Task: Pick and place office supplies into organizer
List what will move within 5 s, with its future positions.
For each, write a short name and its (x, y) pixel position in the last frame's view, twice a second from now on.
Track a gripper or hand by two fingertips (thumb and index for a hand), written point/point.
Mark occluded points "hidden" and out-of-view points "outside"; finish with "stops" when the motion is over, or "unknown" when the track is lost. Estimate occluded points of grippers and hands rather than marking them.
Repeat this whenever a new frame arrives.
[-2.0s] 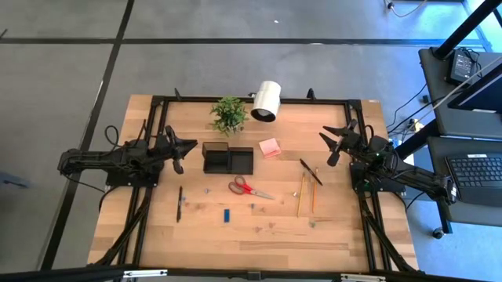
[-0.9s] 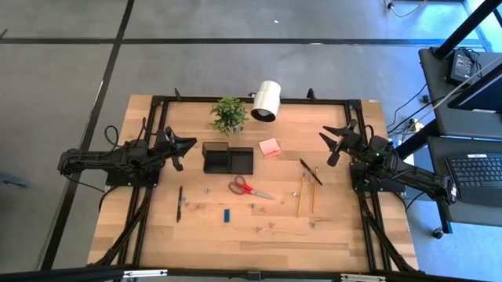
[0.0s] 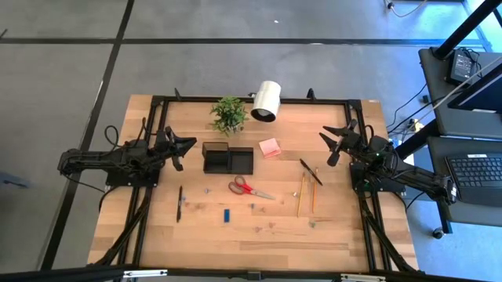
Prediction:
robot's left gripper: (196, 139)/(197, 140) (196, 137)/(197, 140) (195, 135)/(196, 140) (184, 129)/(182, 136) (197, 143)/(199, 148) (169, 191)/(176, 194) (165, 200)/(173, 202) (174, 211)/(182, 212) (174, 216)/(182, 216) stops

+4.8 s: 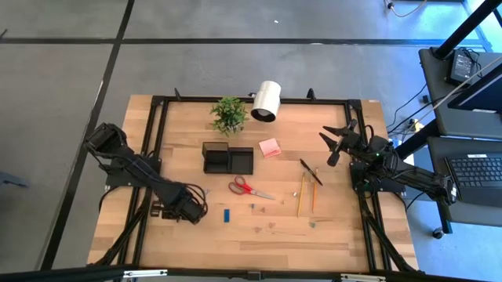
black pen: (180, 204) (180, 204) (180, 204) hidden hidden hidden hidden (212, 144) (215, 138) stops
robot's left gripper: (175, 220)/(183, 220) (177, 216)/(183, 217) (177, 216)/(182, 216) (178, 216)/(181, 216) (182, 217)/(185, 217) (199, 208)/(201, 207) (212, 167)/(214, 165) (221, 142)/(222, 139) (223, 147)/(224, 145) stops

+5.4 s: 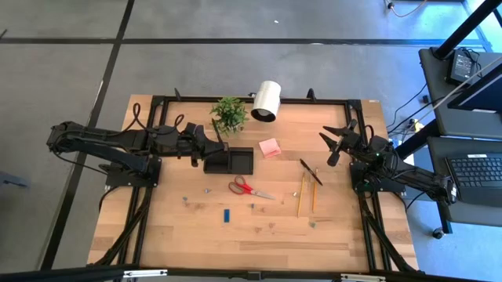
black pen: (218, 136) (220, 141) (212, 156) (206, 172) (195, 176) (192, 179) stops
robot's left gripper: (223, 155)/(223, 153) (212, 172)/(213, 171) (200, 189)/(202, 189) (193, 191)/(195, 192) stops

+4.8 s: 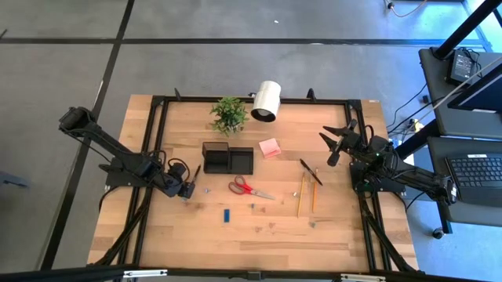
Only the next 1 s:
human hand: outside (500, 248)/(493, 245) (484, 215)/(477, 209)

